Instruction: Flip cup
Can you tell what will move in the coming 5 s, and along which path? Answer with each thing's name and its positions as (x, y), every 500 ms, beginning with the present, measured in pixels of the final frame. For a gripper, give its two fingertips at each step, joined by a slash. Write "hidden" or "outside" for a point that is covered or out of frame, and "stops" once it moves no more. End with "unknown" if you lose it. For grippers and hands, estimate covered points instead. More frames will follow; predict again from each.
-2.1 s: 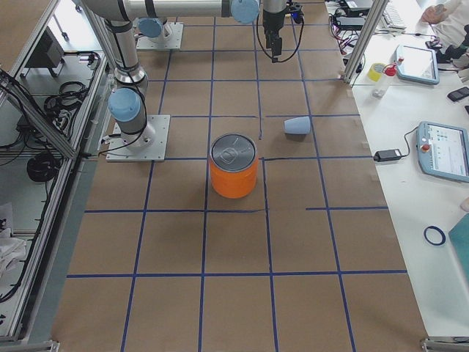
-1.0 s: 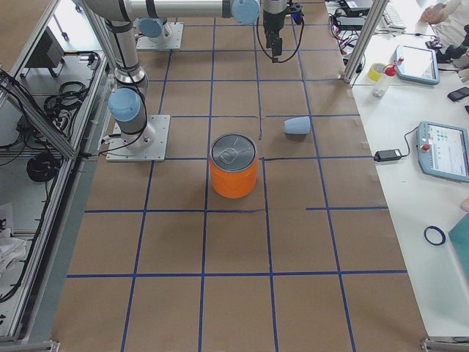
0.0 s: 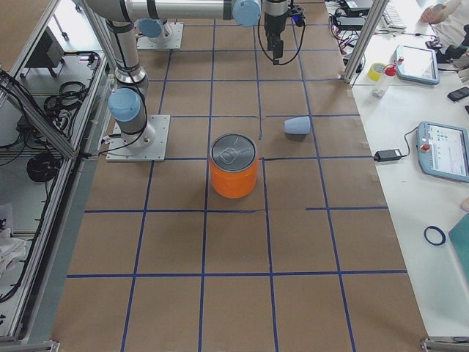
light blue cup: (298, 125) (298, 125) (298, 125) (298, 125) (298, 125) (298, 125) (298, 125) (291, 101) (285, 74) (276, 61) (265, 63)
robot's right gripper: (271, 52)/(276, 65) (283, 66)/(287, 80) (295, 88)/(299, 103) (301, 105)/(306, 119) (300, 115)/(305, 129) (298, 120)/(303, 134) (301, 123)/(305, 135) (304, 100)/(310, 111) (288, 64)/(299, 71) (271, 55)/(285, 55) (258, 61)/(272, 59)

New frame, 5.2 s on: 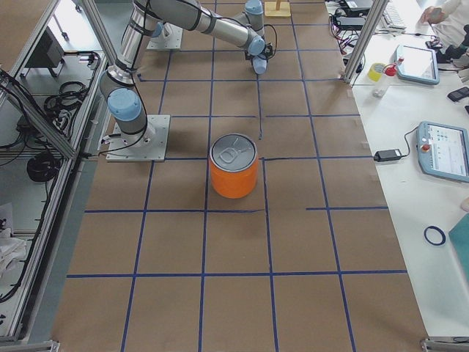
robot's left gripper: outside outside outside outside outside/(255, 1) (252, 18)/(254, 17) (254, 31)/(257, 28) (261, 42)/(264, 36) (259, 54)/(261, 47) (259, 55)/(260, 53) (265, 49)/(265, 49)
robot's right gripper: (253, 64)/(267, 62) (250, 63)/(263, 60) (249, 60)/(265, 57) (251, 54)/(267, 51) (256, 56)/(274, 58) (258, 66)/(273, 77) (259, 69)/(266, 84) (264, 90)/(267, 106) (266, 94)/(267, 110) (266, 83)/(267, 99) (266, 75)/(267, 91)

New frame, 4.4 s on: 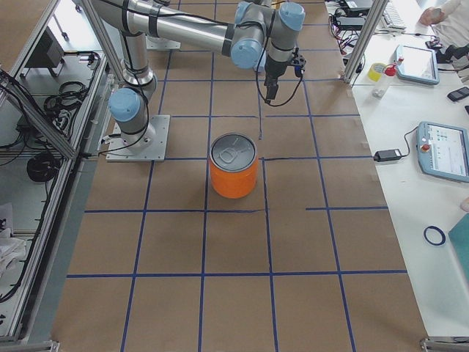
light blue cup: (260, 63) hidden hidden hidden (279, 30) stops
robot's left gripper: (259, 56)/(261, 51) (263, 52)/(263, 51) (277, 34)/(277, 33) (283, 22)/(283, 23) (279, 25)/(279, 25) (278, 28)/(278, 28) (279, 20)/(277, 26) outside/(271, 4) outside outside outside
robot's right gripper: (267, 86)/(267, 102) (266, 76)/(267, 92) (263, 67)/(265, 82) (259, 60)/(262, 74) (258, 57)/(261, 71) stops

